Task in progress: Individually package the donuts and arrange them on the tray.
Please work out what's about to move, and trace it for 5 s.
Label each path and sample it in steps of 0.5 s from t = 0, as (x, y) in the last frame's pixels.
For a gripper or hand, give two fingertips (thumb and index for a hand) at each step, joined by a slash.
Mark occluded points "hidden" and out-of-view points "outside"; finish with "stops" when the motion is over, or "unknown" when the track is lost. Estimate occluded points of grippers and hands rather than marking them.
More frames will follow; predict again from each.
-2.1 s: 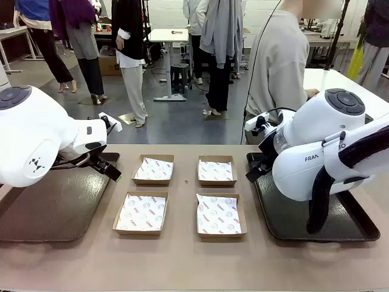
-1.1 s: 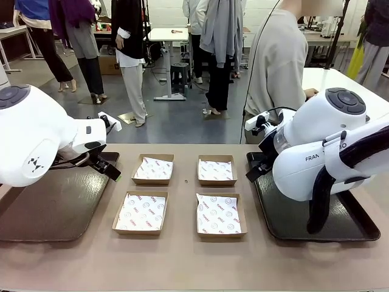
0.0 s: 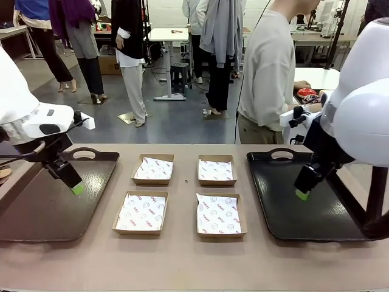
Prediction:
small black serving tray: (322, 101) (311, 102) (290, 102) (254, 103) (216, 106) (197, 113) (189, 118) (186, 122) (182, 125) (182, 123) (189, 120)
chocolate donut with sprinkles: hidden hidden hidden (248, 104) (205, 106) (183, 112) (175, 118) (171, 123) (166, 126) (167, 124) (174, 121)
yellow frosted donut: hidden (320, 98) (305, 98) (270, 102) (231, 107) (211, 114) (205, 120) (203, 124) (199, 126) (199, 125) (205, 122)
red glazed donut: (307, 94) (299, 94) (285, 93) (258, 94) (226, 97) (212, 103) (207, 108) (203, 111) (197, 112) (198, 111) (205, 109)
purple donut with sprinkles: (313, 100) (297, 99) (273, 97) (239, 95) (204, 96) (187, 101) (180, 106) (175, 109) (169, 112) (170, 111) (177, 108)
hand on the left: (322, 106)/(322, 111) (300, 105)/(298, 112) (271, 102)/(268, 108) (224, 97)/(220, 103) (182, 96)/(177, 102) (162, 102)/(156, 107) (152, 108)/(146, 112) (145, 112)/(140, 117) (139, 116)/(134, 122) (140, 115)/(135, 120) (147, 111)/(143, 116)
hand on the right: (305, 88)/(311, 87) (308, 90)/(314, 89) (303, 92)/(308, 92) (279, 97)/(285, 99) (248, 104)/(253, 107) (234, 111)/(240, 114) (230, 116)/(236, 119) (229, 118)/(234, 121) (224, 120)/(230, 123) (224, 119)/(230, 122) (230, 117)/(236, 119)
robot's left gripper: (81, 192)/(63, 177) (80, 193)/(62, 178) (77, 172)/(68, 174) (27, 136)/(46, 161) outside/(14, 168) outside/(7, 171) stops
robot's right gripper: (325, 178)/(300, 195) (326, 179)/(301, 196) (328, 179)/(305, 172) (358, 171)/(355, 142) (387, 185)/outside outside stops

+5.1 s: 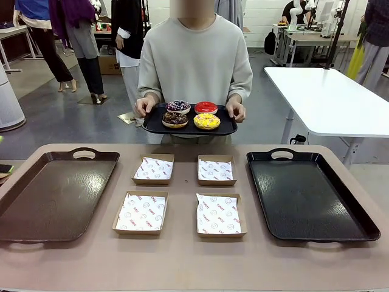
robot's left gripper: outside/(11, 171) (56, 123)/(46, 145) (105, 176)/(81, 178) (128, 190)/(101, 188) (135, 196)/(107, 195) (134, 195)/(106, 194) (133, 203)/(102, 201) (137, 207)/(106, 207) (129, 213)/(119, 212) (126, 210)/(124, 210) (126, 210)/(126, 210)

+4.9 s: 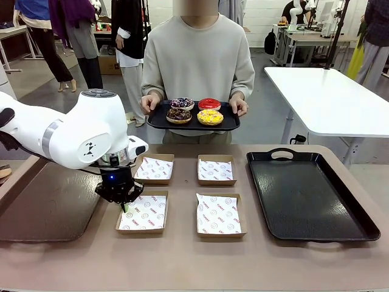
paper-lined cardboard box: (143, 212) (144, 209) (147, 188) (151, 162) (153, 146) (153, 146) (153, 146) (153, 148) (153, 148) (144, 146) (107, 138)
small black serving tray: (194, 116) (194, 116) (194, 114) (194, 112) (195, 112) (197, 113) (200, 115) (203, 116) (204, 116) (197, 115) (191, 116)
chocolate donut with sprinkles: (179, 116) (179, 116) (179, 114) (179, 111) (177, 113) (172, 121) (167, 128) (154, 148) (157, 150) (149, 148) (114, 141)
yellow frosted donut: (210, 117) (210, 117) (210, 116) (210, 114) (211, 113) (213, 114) (215, 115) (218, 116) (221, 115) (214, 115) (208, 116)
hand on the left: (152, 108)/(149, 113) (152, 107)/(149, 112) (159, 102)/(154, 107) (166, 96)/(159, 102) (172, 97)/(164, 104) (177, 111)/(166, 117) (181, 124)/(169, 129) (171, 149)/(161, 156) (166, 97)/(157, 102) (154, 110)/(149, 114) (150, 110)/(145, 115)
hand on the right: (235, 112)/(239, 114) (233, 112)/(239, 115) (233, 110)/(239, 114) (234, 106)/(238, 112) (235, 104)/(239, 111) (236, 105)/(240, 112) (236, 105)/(241, 112) (239, 105)/(243, 111) (238, 103)/(243, 110) (232, 104)/(238, 110) (229, 106)/(235, 112)
robot's left gripper: (127, 211)/(124, 211) (126, 208)/(126, 208) (124, 158)/(124, 158) (133, 140)/(132, 140) (135, 138)/(134, 138) (134, 139)/(134, 139) (134, 139)/(134, 139) (134, 139)/(134, 139) (134, 139)/(133, 139) (131, 137)/(131, 137) (91, 130)/(91, 130)
robot's right gripper: outside outside outside outside outside outside outside outside outside outside/(388, 159) (348, 158)/(323, 134)

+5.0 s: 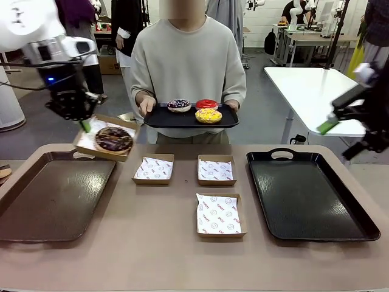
paper-lined cardboard box: (107, 138) (70, 151) (64, 158) (60, 162) (56, 169) (50, 181) (46, 189) (49, 191) (54, 193) (60, 201) (62, 202)
small black serving tray: (191, 116) (192, 113) (195, 111) stops
chocolate donut with sprinkles: (114, 141) (78, 155) (71, 162) (66, 166) (63, 172) (57, 185) (53, 194) (57, 195) (62, 197) (67, 205) (68, 206)
yellow frosted donut: (208, 116) (208, 113) (212, 111) stops
red glazed donut: (207, 105) (206, 103) (210, 101) stops
purple donut with sprinkles: (179, 106) (179, 103) (183, 101) stops
hand on the left: (150, 110)/(145, 115) (149, 108)/(144, 113) (153, 105)/(149, 110) (156, 103)/(152, 108) stops
hand on the right: (229, 106)/(235, 112) (229, 104)/(234, 109) (233, 103)/(238, 108) (237, 101)/(241, 107) stops
robot's left gripper: (91, 130)/(91, 130) (49, 146)/(49, 146) (38, 157)/(38, 157) (39, 157)/(38, 157) (38, 159)/(38, 159) (28, 177)/(28, 177) (28, 185)/(28, 185) (28, 185)/(28, 185) (35, 188)/(35, 189) (40, 197)/(40, 197) (43, 197)/(43, 197)
robot's right gripper: (348, 158)/(323, 134) (286, 176)/(254, 163) (267, 191)/(236, 181) (267, 189)/(236, 178) (266, 190)/(235, 180) (256, 208)/(223, 201) (257, 218)/(225, 213) (257, 218)/(225, 213) (258, 218)/(226, 213) (259, 221)/(226, 215) (259, 223)/(227, 217)

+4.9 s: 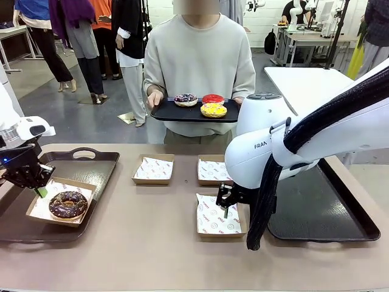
paper-lined cardboard box: (221, 215) (221, 215) (221, 215) (220, 214) (218, 213) (220, 207) (227, 177) (229, 148) (220, 137) (219, 135) (218, 135)
yellow frosted donut: (213, 110) (214, 111) (214, 111) (214, 112) (214, 112) (214, 112) (213, 111) (212, 110) (211, 111) (210, 113) (210, 119)
hand on the left: (156, 104)/(152, 108) (157, 104)/(152, 108) (157, 104)/(153, 108) (157, 104)/(153, 108) (157, 105)/(153, 108) (157, 104)/(152, 108) (156, 103)/(151, 107) (157, 100)/(151, 104) (162, 93)/(152, 100) (192, 99)/(196, 99) (205, 106)/(205, 112)
robot's left gripper: (43, 196)/(43, 196) (45, 199)/(45, 199) (52, 198)/(38, 198) (52, 198)/(39, 198) (58, 195)/(31, 195) (60, 192)/(30, 194) (36, 154)/(19, 171) outside outside stops
robot's right gripper: (259, 223)/(227, 217) (258, 225)/(227, 219) (247, 227)/(234, 225) (240, 226)/(239, 226) (239, 225)/(238, 225) (239, 225)/(238, 225) (252, 189)/(251, 189) (254, 151)/(253, 151) (242, 136)/(241, 136) stops

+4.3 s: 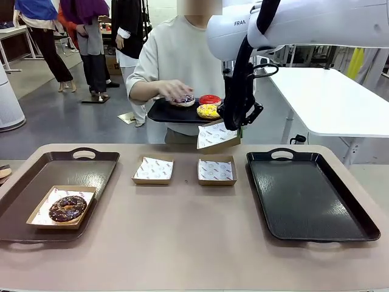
paper-lined cardboard box: (219, 135) (218, 135) (218, 135) (218, 134) (218, 135) (218, 135) (218, 135) (248, 128) (268, 143) (284, 163) (293, 174)
small black serving tray: (194, 111) (196, 112) (197, 113) (197, 114) (194, 115) (191, 115) (186, 116) (183, 115) (187, 114) (192, 113) (196, 111)
yellow frosted donut: (210, 111) (210, 117) (211, 122) (211, 127) (213, 130) (215, 133) (216, 134) (244, 128) (263, 143) (278, 164) (288, 175)
red glazed donut: (210, 100) (210, 101) (210, 102) (210, 103) (207, 103) (204, 104) (200, 105) (199, 105) (203, 104) (207, 103) (212, 102)
purple donut with sprinkles: (184, 100) (184, 101) (184, 102) (183, 103) (180, 104) (177, 105) (173, 105) (172, 105) (175, 104) (181, 103) (185, 101)
hand on the left: (187, 96)/(192, 94) (200, 103)/(201, 107) (212, 111)/(211, 120) (216, 117)/(212, 129) (184, 113)/(181, 123) (153, 110)/(149, 118) (145, 111)/(140, 115) (143, 111)/(137, 115) (147, 109)/(141, 113) (152, 108)/(146, 112) (156, 106)/(151, 109)
hand on the right: (235, 102)/(239, 109) (235, 103)/(240, 110) (235, 104)/(240, 110) (235, 105)/(239, 111) (232, 105)/(236, 111) (229, 106)/(233, 112) (224, 106)/(229, 112) (223, 105)/(228, 111) (227, 105)/(232, 111) (232, 104)/(237, 110) (237, 104)/(241, 110)
robot's left gripper: outside outside outside outside outside outside outside outside (56, 104)/(35, 121) (99, 123)/(74, 130) (126, 146)/(100, 146)
robot's right gripper: (241, 137)/(240, 137) (239, 135)/(238, 135) (239, 135)/(239, 135) (239, 135)/(239, 135) (239, 135)/(239, 135) (239, 135)/(239, 135) (239, 135)/(239, 135) (267, 126)/(267, 126) (313, 159)/(312, 159) (318, 180)/(317, 180) (318, 180)/(317, 179)

